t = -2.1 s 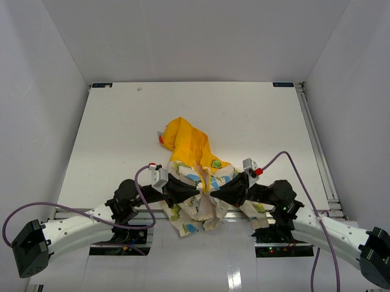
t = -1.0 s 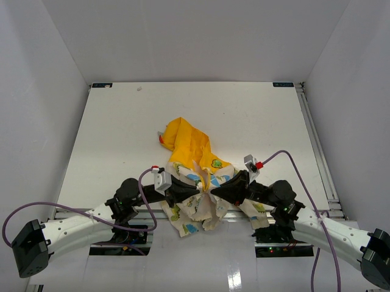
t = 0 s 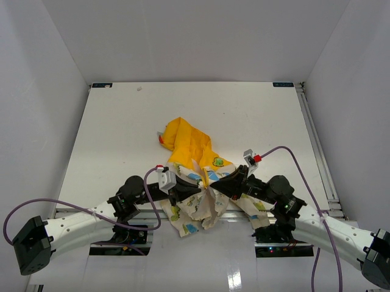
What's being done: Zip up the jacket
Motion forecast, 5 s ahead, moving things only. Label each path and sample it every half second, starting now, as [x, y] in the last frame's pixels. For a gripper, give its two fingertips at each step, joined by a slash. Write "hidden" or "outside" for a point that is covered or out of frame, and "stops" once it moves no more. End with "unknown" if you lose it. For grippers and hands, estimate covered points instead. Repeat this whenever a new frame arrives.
robot's left gripper: [201, 189]/[201, 189] [202, 186]/[202, 186] [205, 189]/[205, 189] [201, 194]/[201, 194] [203, 194]/[203, 194] [204, 197]/[204, 197] [204, 198]/[204, 198] stops
robot's right gripper: [210, 183]/[210, 182] [211, 180]/[211, 180] [212, 182]/[212, 182] [214, 180]/[216, 178] [215, 168]/[220, 165] [217, 166]/[224, 163] [212, 192]/[219, 186] [206, 206]/[213, 199] [207, 207]/[214, 201] [205, 205]/[211, 201] [206, 204]/[210, 202]

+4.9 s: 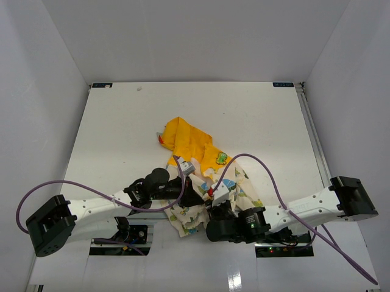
robot's right gripper: [206, 204]/[211, 201] [208, 202]/[208, 202] [208, 199]/[208, 199] [210, 194]/[210, 194] [210, 182]/[210, 182] [209, 201]/[214, 197] [207, 207]/[212, 202] [208, 211]/[214, 205] [208, 209]/[213, 204] [210, 205]/[210, 205] [214, 202]/[214, 202]

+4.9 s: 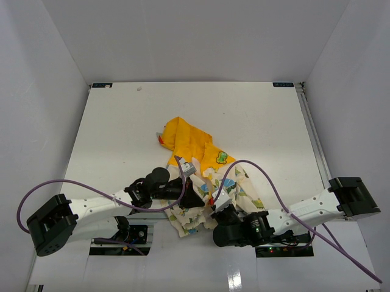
robot's left gripper: [204, 203]/[204, 203] [204, 204]/[204, 204] [204, 204]/[204, 204] [204, 204]/[204, 204] [204, 204]/[204, 204] [204, 204]/[204, 204] [204, 203]/[204, 203] [206, 200]/[206, 200] [207, 198]/[207, 198] [206, 195]/[206, 195] [204, 196]/[204, 196]
robot's right gripper: [214, 203]/[214, 203] [214, 199]/[214, 199] [208, 208]/[214, 202] [203, 211]/[211, 204] [206, 207]/[210, 204] [213, 204]/[213, 204] [213, 202]/[213, 202] [214, 196]/[214, 196] [216, 191]/[216, 191] [215, 190]/[215, 190] [212, 189]/[212, 189]

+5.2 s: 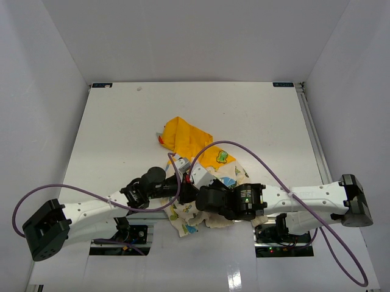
yellow and cream patterned jacket: [206, 178] [206, 178] [206, 178] [207, 176] [211, 172] [214, 163] [215, 153] [217, 142] stops
robot's left gripper: [204, 196]/[204, 196] [203, 196]/[203, 196] [202, 198]/[202, 198] [201, 197]/[201, 197] [198, 194]/[198, 194] [196, 184]/[196, 184] [192, 173]/[192, 173] [190, 190]/[197, 192] [189, 165]/[203, 171] [178, 163]/[194, 170] [169, 158]/[186, 164]
robot's right gripper: [212, 187]/[212, 187] [212, 185]/[212, 185] [213, 169]/[213, 169] [215, 154]/[215, 154] [219, 131]/[219, 131] [221, 112]/[221, 112] [215, 100]/[215, 100] [218, 102]/[222, 99] [220, 102]/[238, 96] [233, 150]/[251, 149] [234, 155]/[250, 152]

